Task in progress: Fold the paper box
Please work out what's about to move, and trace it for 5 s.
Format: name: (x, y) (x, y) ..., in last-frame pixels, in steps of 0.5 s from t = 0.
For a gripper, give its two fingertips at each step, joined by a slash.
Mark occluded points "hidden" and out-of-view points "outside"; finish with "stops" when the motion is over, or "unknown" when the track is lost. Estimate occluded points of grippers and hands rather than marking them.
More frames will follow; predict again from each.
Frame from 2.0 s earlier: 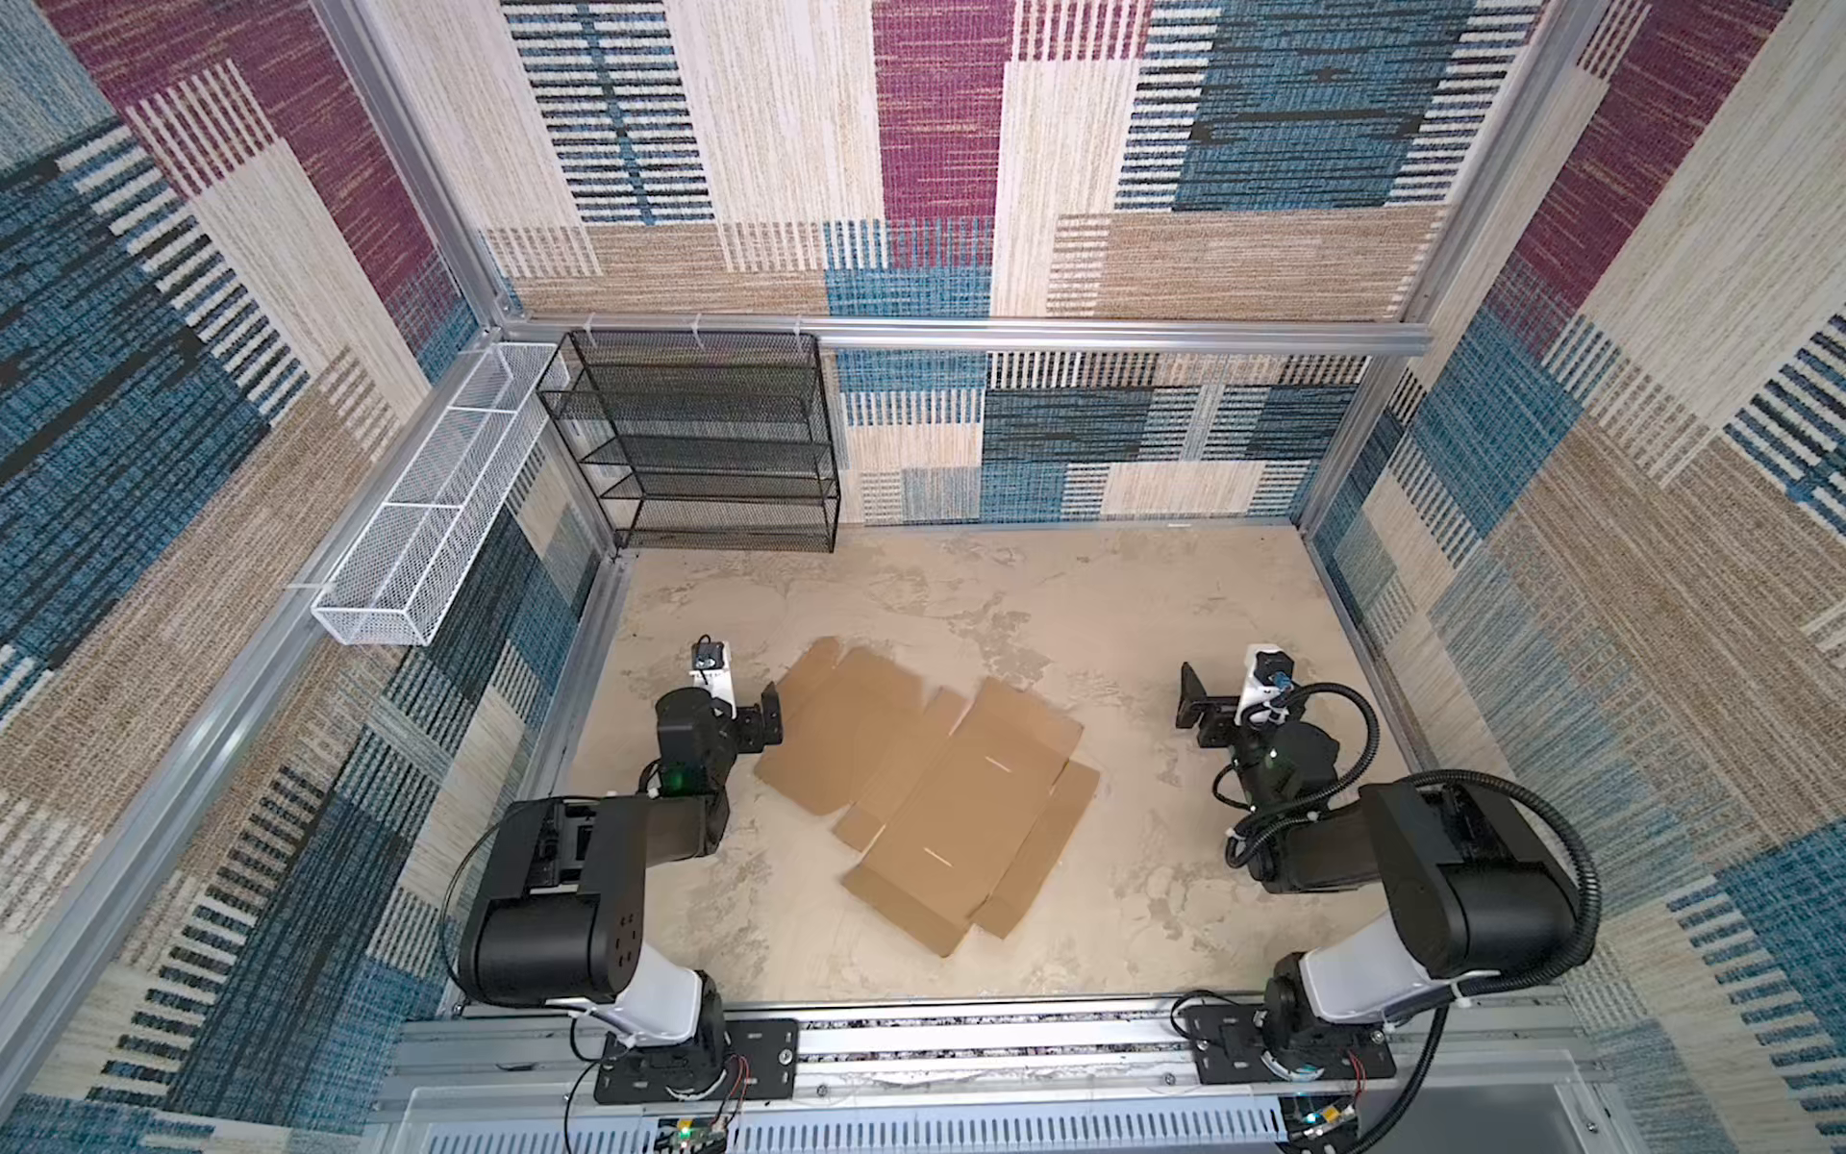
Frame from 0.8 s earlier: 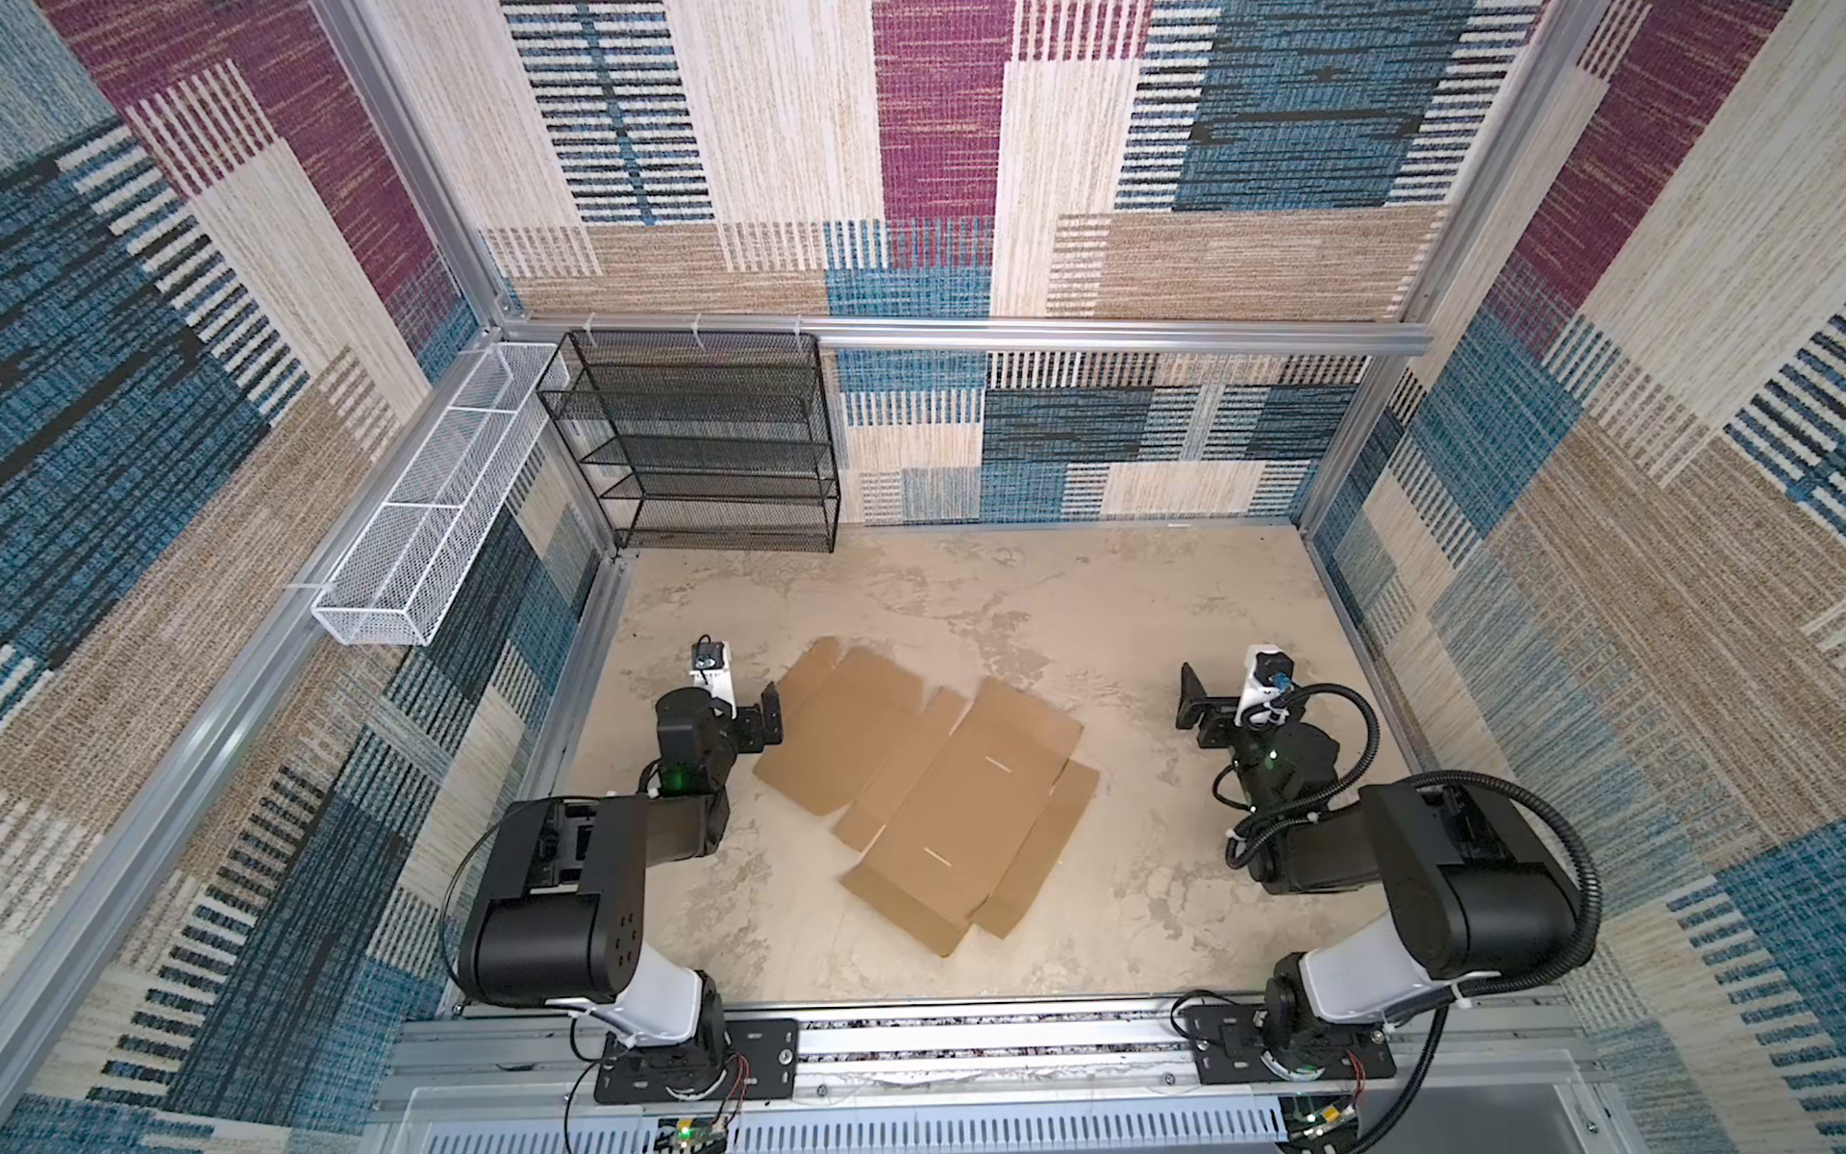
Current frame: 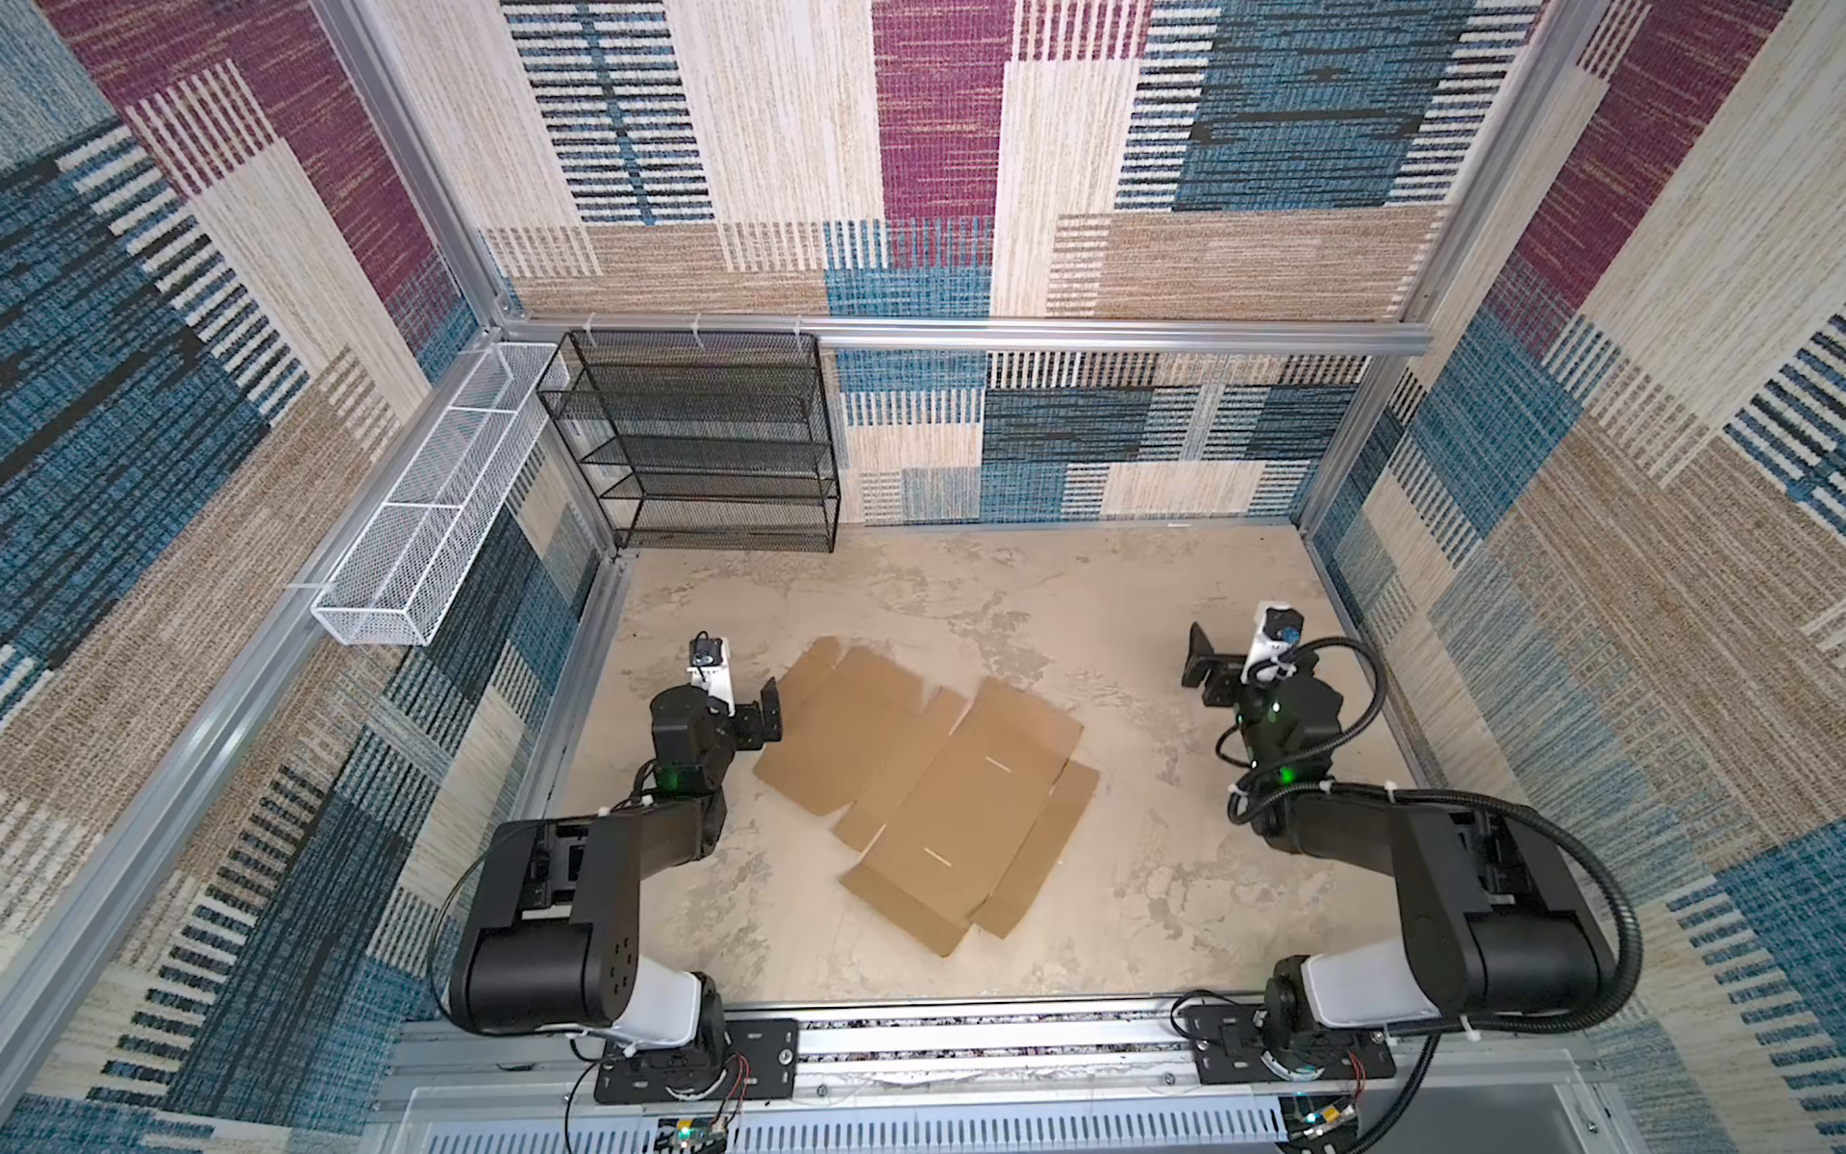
brown cardboard box blank: (926, 785) (926, 785) (926, 785) (926, 785) (926, 785) (923, 780) (917, 762) (911, 729) (909, 715) stops
robot's left gripper: (700, 683)/(770, 682) (663, 666)/(736, 643) (725, 677)/(787, 649) (784, 698)/(835, 678) (828, 712)/(831, 711) (829, 742)/(831, 741) (831, 766)/(833, 765) (878, 786)/(880, 785) (893, 761)/(895, 760) (821, 736)/(823, 735) (819, 757)/(821, 756)
robot's right gripper: (1198, 627)/(1272, 631) (1200, 634)/(1265, 656) (1142, 694)/(1156, 697) (1017, 743)/(1018, 743) (957, 790)/(958, 790) (961, 823)/(962, 823) (970, 786)/(971, 787) (984, 727)/(985, 727) (973, 705)/(974, 705) stops

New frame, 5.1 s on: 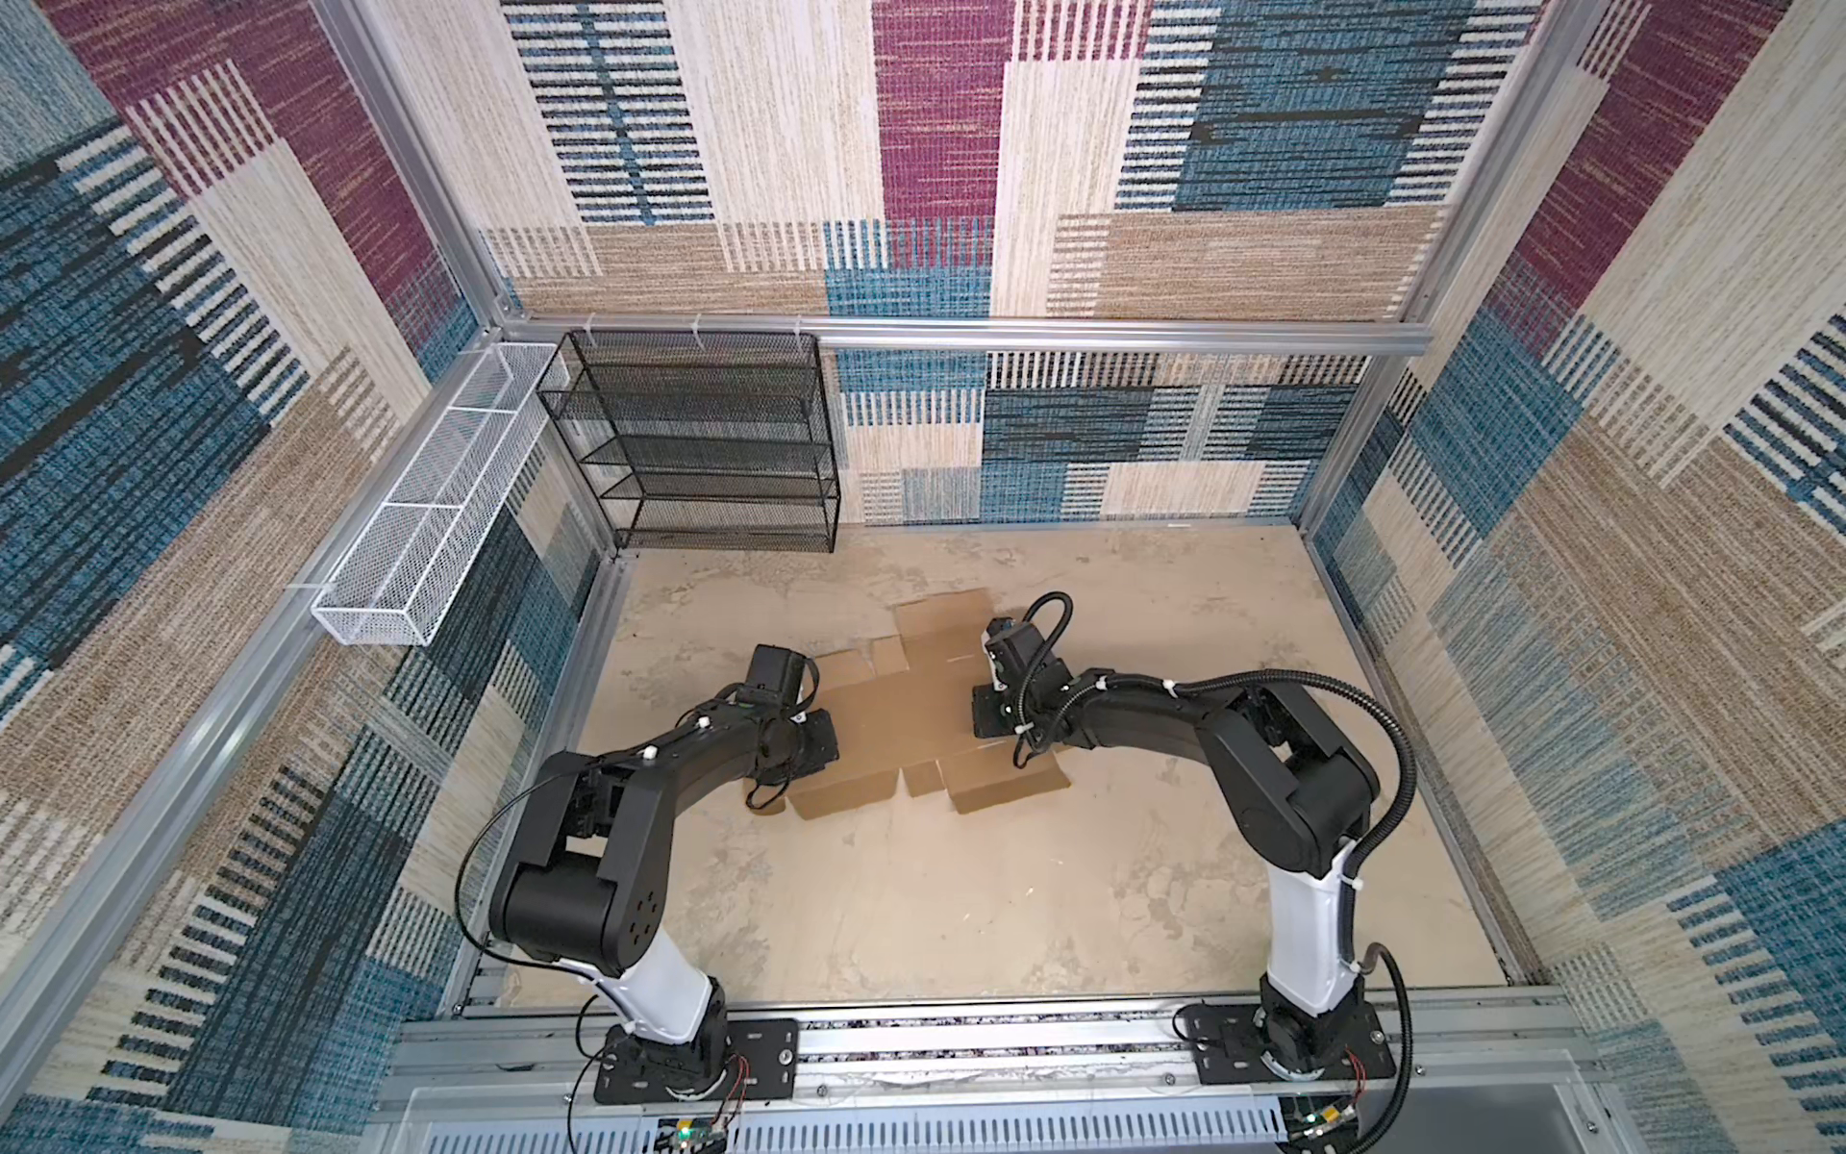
brown cardboard box blank: (912, 713) (926, 736) (926, 736) (925, 733) (924, 729) (924, 731) (931, 738) stops
robot's left gripper: (824, 762)/(825, 761) (882, 821)/(885, 821) (910, 775)/(913, 775) (836, 786)/(838, 786) (832, 824)/(834, 824) (906, 844)/(908, 844) (904, 856)/(908, 855) (814, 731)/(888, 718) (793, 682)/(844, 666) (804, 675)/(848, 662) (827, 676)/(859, 665)
robot's right gripper: (982, 709)/(984, 708) (969, 684)/(975, 683) (964, 662)/(972, 661) (1009, 696)/(1017, 695) (1010, 717)/(1017, 717) (1002, 684)/(1007, 684) (999, 676)/(1017, 674) (999, 651)/(1044, 647) (1043, 661)/(1086, 664) (1043, 671)/(1079, 675) (1038, 677)/(1065, 680)

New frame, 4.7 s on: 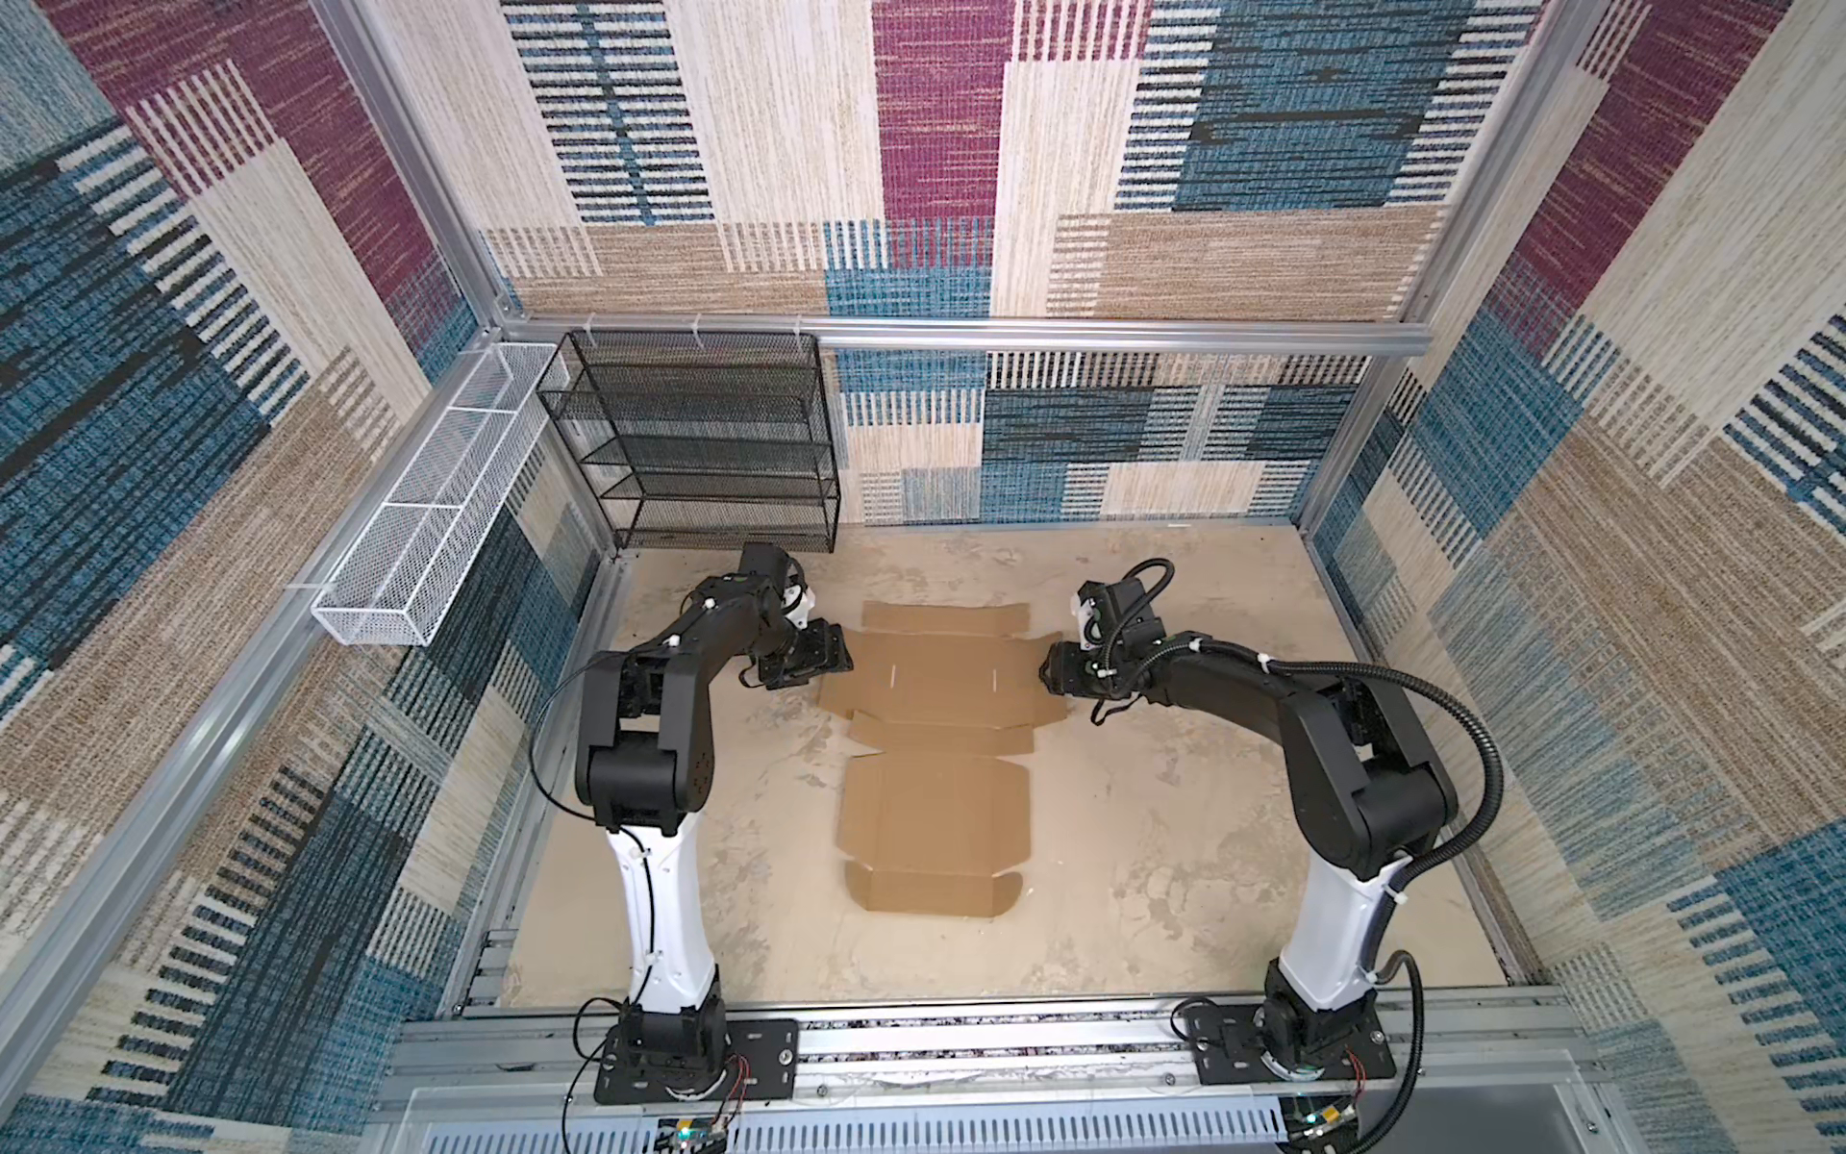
brown cardboard box blank: (940, 747) (940, 747) (944, 754) (950, 759) (958, 756) (966, 751) (974, 748) (982, 750) stops
robot's left gripper: (809, 678)/(852, 666) (840, 673)/(862, 666) (855, 678)/(858, 678) (860, 693)/(863, 693) (862, 688)/(864, 688) (859, 690)/(862, 689) (874, 692)/(877, 692) (879, 698)/(881, 698) stops
robot's right gripper: (1042, 672)/(1075, 676) (1038, 681)/(1061, 684) (1036, 674)/(1059, 676) (1048, 644)/(1085, 641) (989, 604)/(1030, 596) (954, 623)/(987, 649) (957, 597)/(975, 638) (957, 587)/(971, 630) (963, 581)/(977, 625) (964, 575)/(976, 620) (970, 591)/(978, 619)

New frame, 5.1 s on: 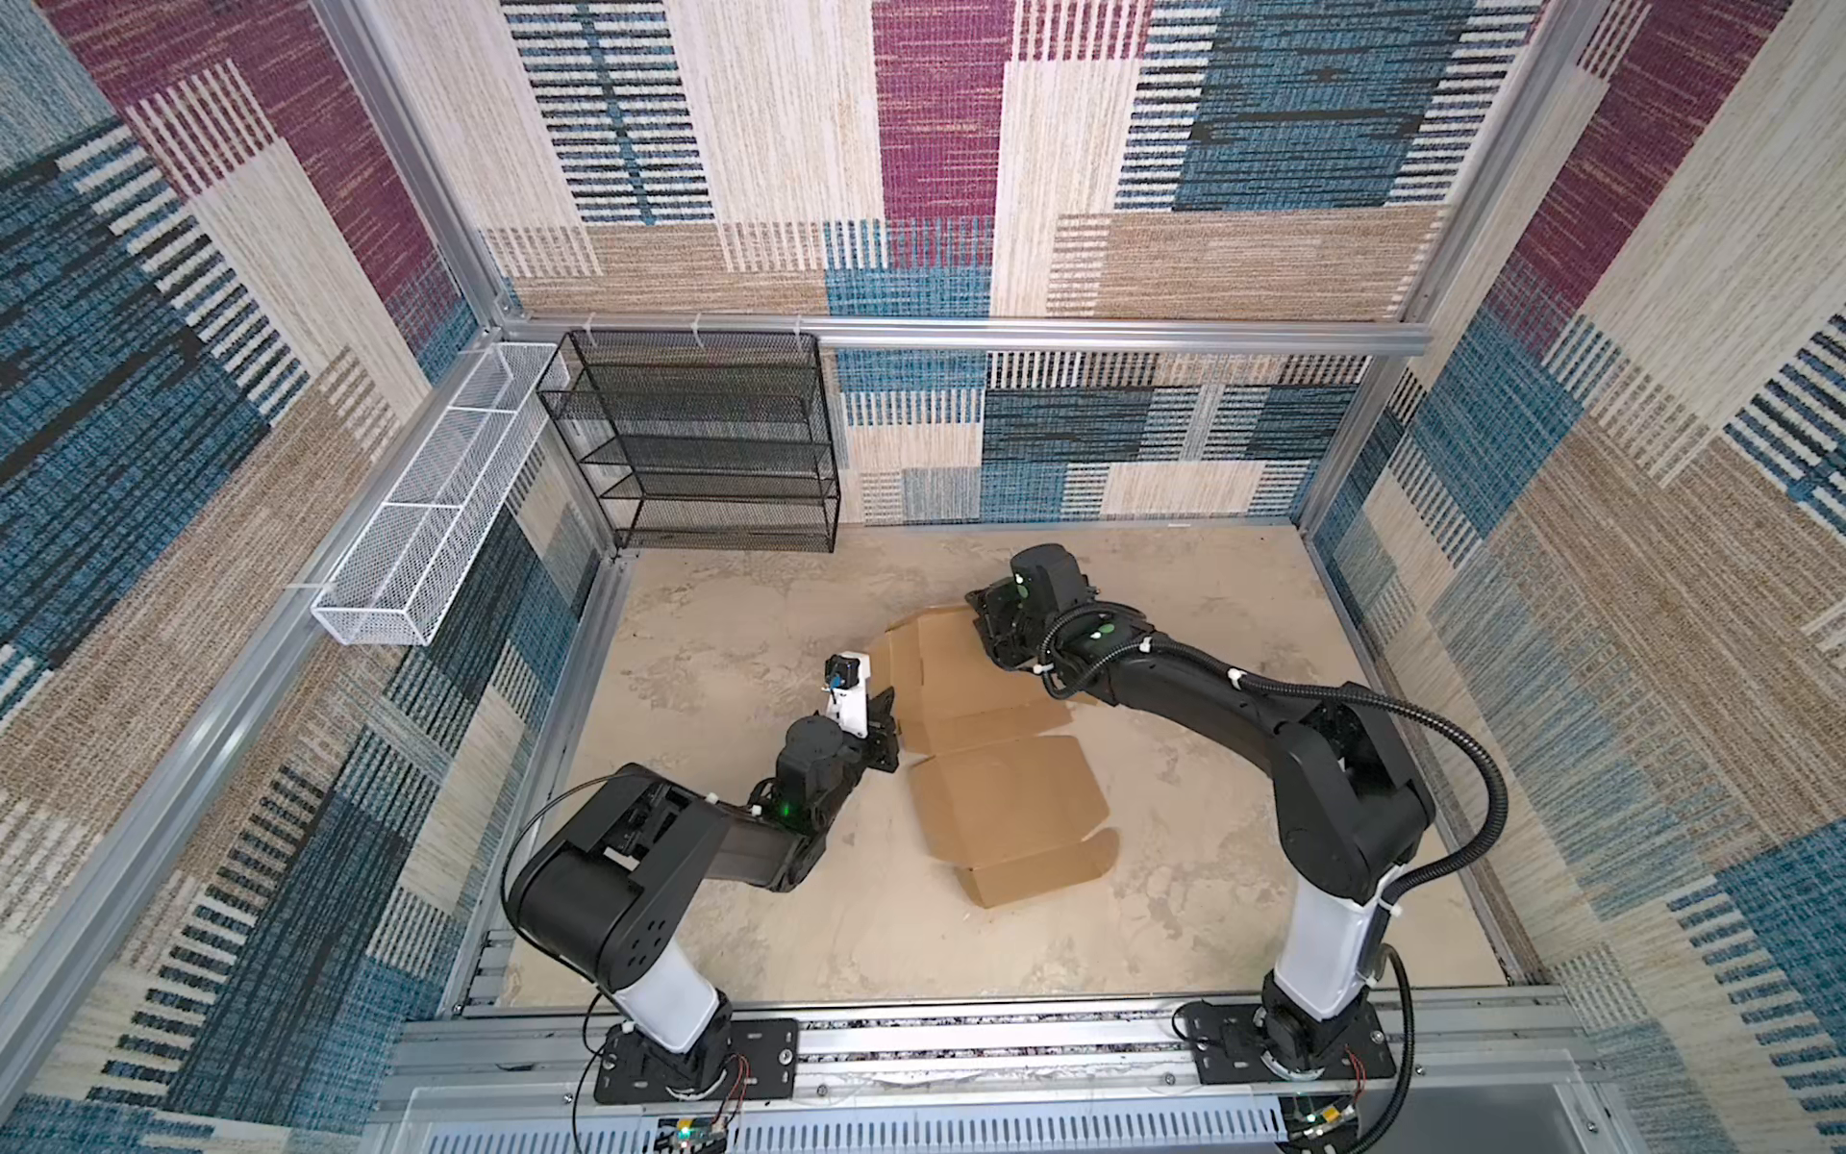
robot's left gripper: (889, 690)/(892, 691) (893, 693)/(896, 694) (892, 700)/(900, 702) (875, 700)/(900, 705) (855, 676)/(885, 674) (893, 693)/(909, 688) (894, 717)/(907, 712) (882, 705)/(896, 698) (872, 727)/(888, 719) (818, 721)/(840, 710) (833, 739)/(861, 729)
robot's right gripper: (973, 593)/(979, 617) (975, 604)/(978, 616) (979, 612)/(980, 617) (980, 610)/(980, 612) (973, 618)/(973, 620) (971, 623)/(971, 625) (973, 617)/(973, 619) (971, 620)/(971, 622) (967, 623)/(968, 625) (954, 617)/(954, 618) (949, 627)/(949, 628)

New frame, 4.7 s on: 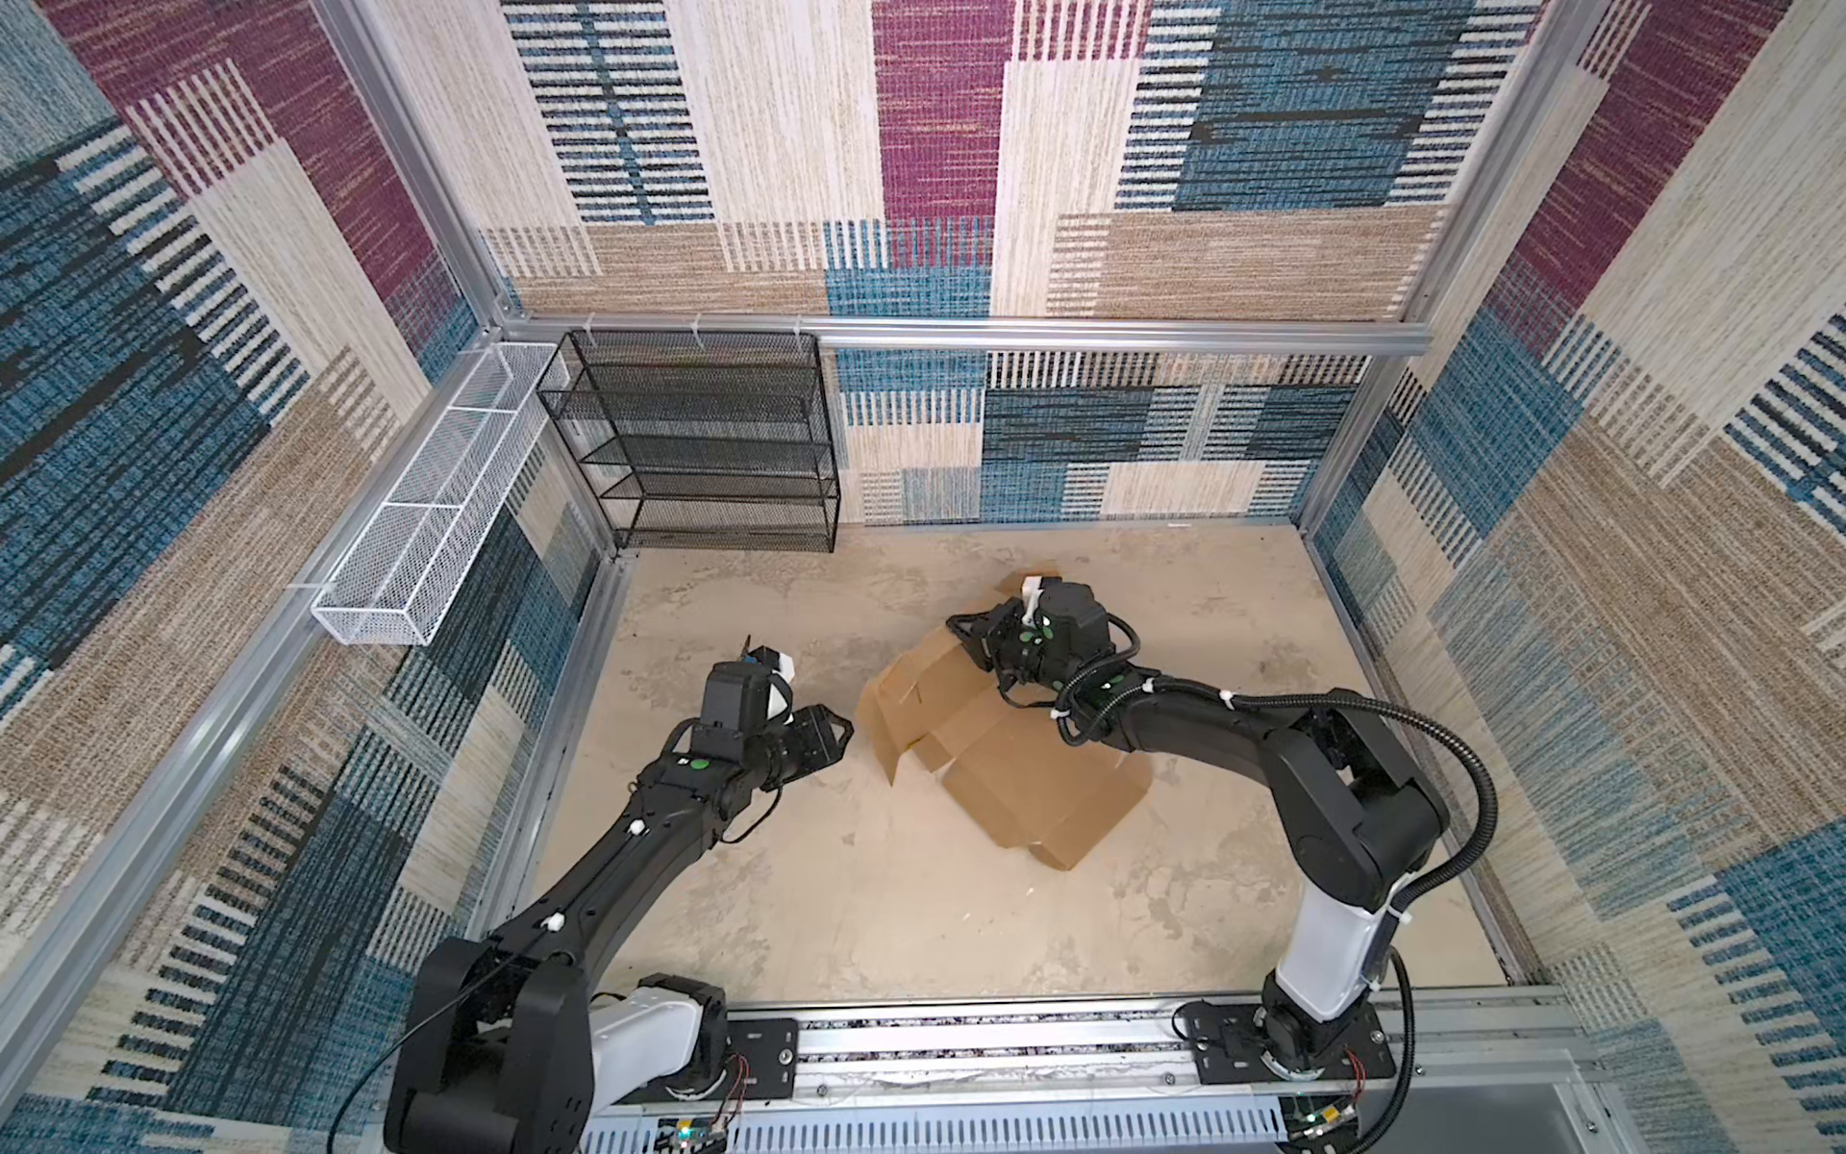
brown cardboard box blank: (1010, 724) (1017, 730) (1026, 737) (1033, 741) (1032, 735) (1030, 727) (1030, 727) (1030, 730) (1023, 736) (996, 750) (970, 763)
robot's left gripper: (824, 739)/(851, 727) (857, 727)/(889, 722) (881, 723)/(913, 723) (913, 739)/(945, 742) (922, 729)/(954, 730) (932, 725)/(962, 725) (925, 713)/(964, 712) (924, 707)/(945, 706) (931, 700)/(934, 700) (916, 695)/(919, 695) (891, 704)/(895, 704)
robot's right gripper: (949, 620)/(950, 622) (948, 625)/(949, 626) (949, 640)/(950, 641) (949, 638)/(949, 640) (949, 638)/(949, 639) (953, 637)/(953, 639) (956, 634)/(956, 636) (956, 633)/(956, 634) (953, 626)/(958, 645) (967, 622)/(978, 657) (997, 600)/(1005, 607)

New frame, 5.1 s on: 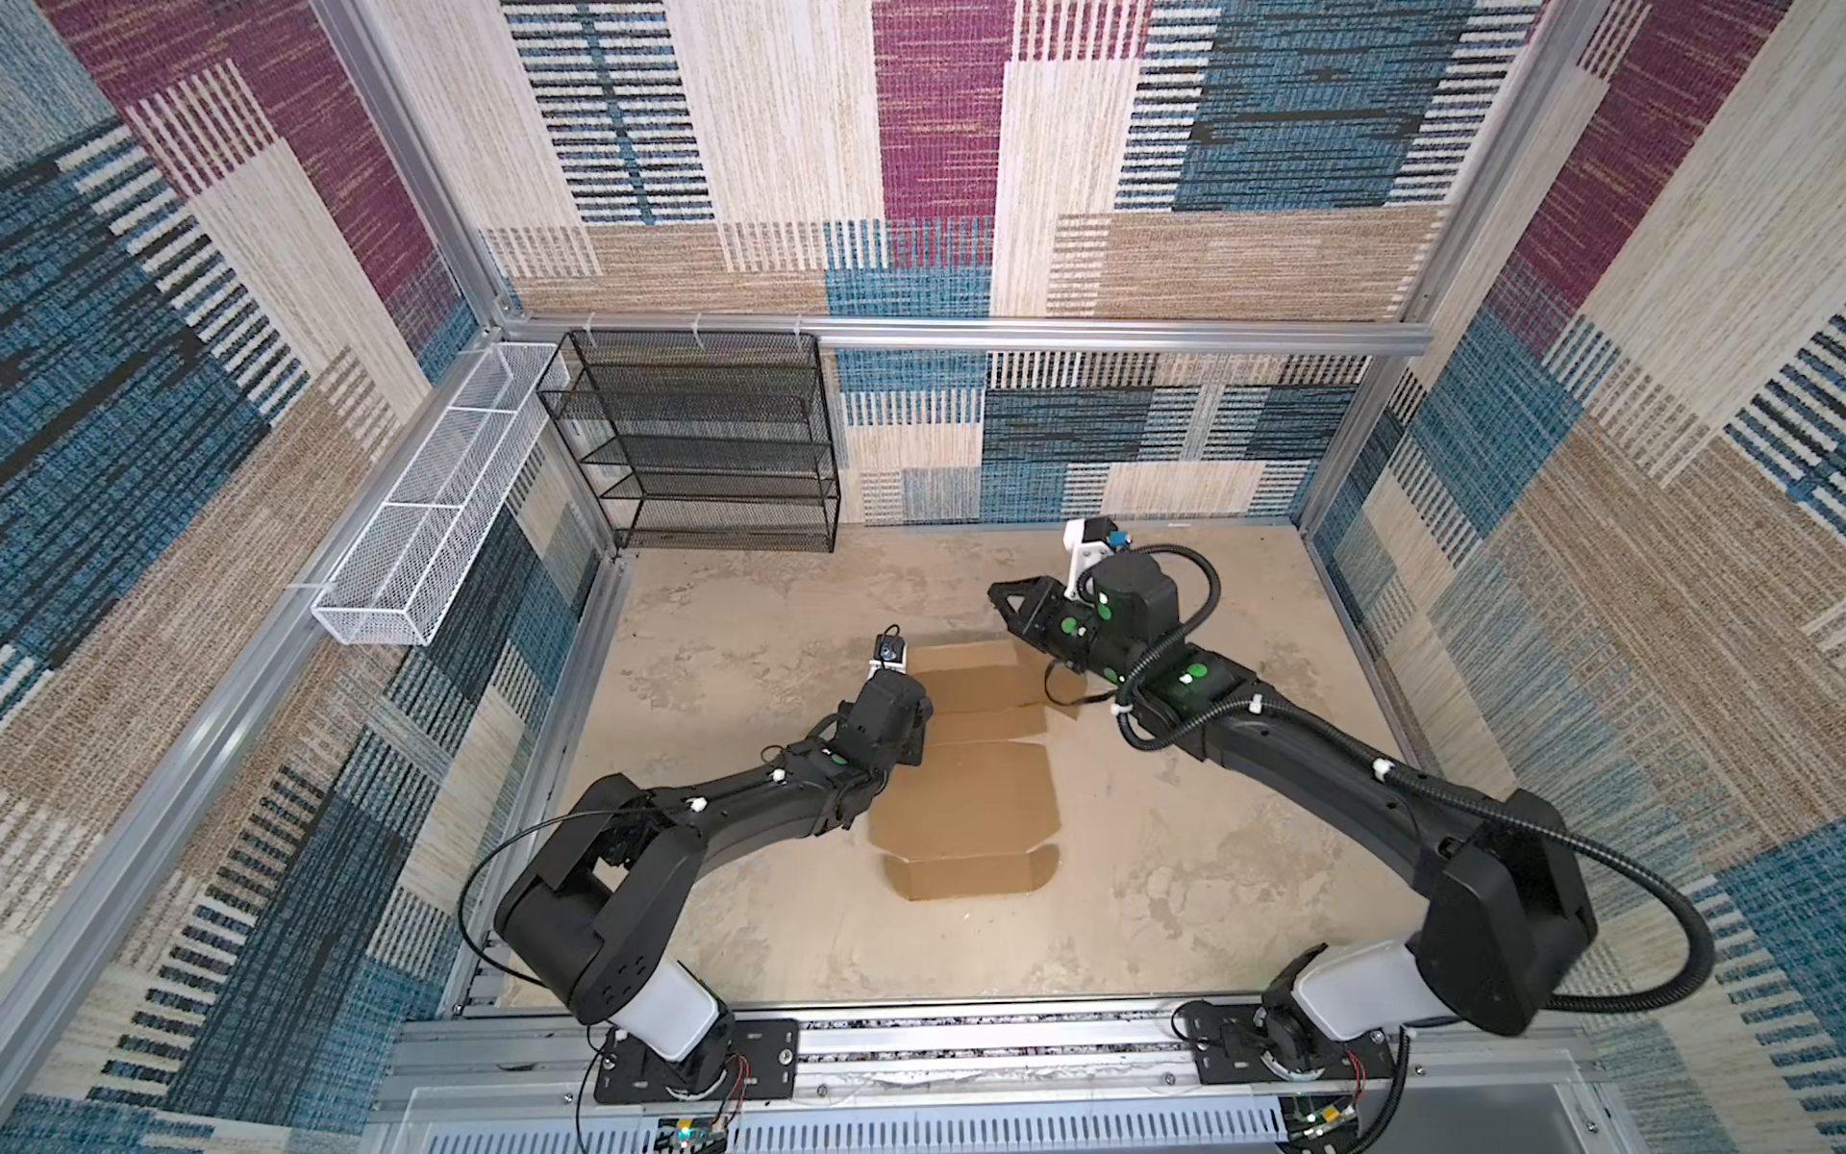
robot's right gripper: (991, 588)/(997, 592) (935, 625)/(936, 625) (937, 652)/(938, 652) (936, 650)/(937, 650) (934, 651)/(935, 651) (933, 650)/(934, 650) (933, 659)/(934, 659) (929, 642)/(941, 643) (926, 631)/(938, 631) stops

